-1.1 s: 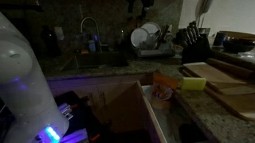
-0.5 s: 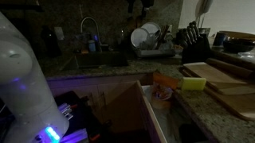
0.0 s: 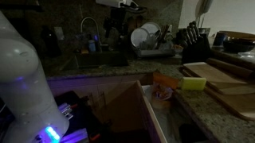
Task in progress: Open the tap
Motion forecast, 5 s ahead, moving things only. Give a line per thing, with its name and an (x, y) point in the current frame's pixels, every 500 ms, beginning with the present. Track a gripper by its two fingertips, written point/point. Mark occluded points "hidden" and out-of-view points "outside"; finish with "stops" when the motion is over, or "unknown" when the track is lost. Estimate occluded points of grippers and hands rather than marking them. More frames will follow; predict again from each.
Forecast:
black robot gripper: (106, 37)/(122, 39) (91, 50)/(107, 49) (98, 49)/(112, 46) (94, 46)/(107, 44) (91, 43)/(104, 42) (98, 43)/(111, 42) (107, 47)/(117, 43) (110, 47)/(119, 43) (108, 48)/(117, 44) (109, 47)/(119, 43) (110, 47)/(119, 43)

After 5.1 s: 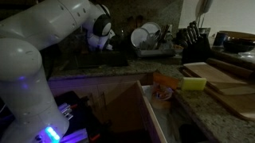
black robot gripper: (110, 47)/(119, 43) (112, 48)/(121, 44) (113, 48)/(121, 44) (114, 48)/(122, 44) (117, 48)/(125, 44) (117, 47)/(125, 43) (116, 46)/(124, 42) (116, 45)/(124, 40) (117, 43)/(124, 39) (115, 43)/(122, 39) (116, 45)/(123, 41)

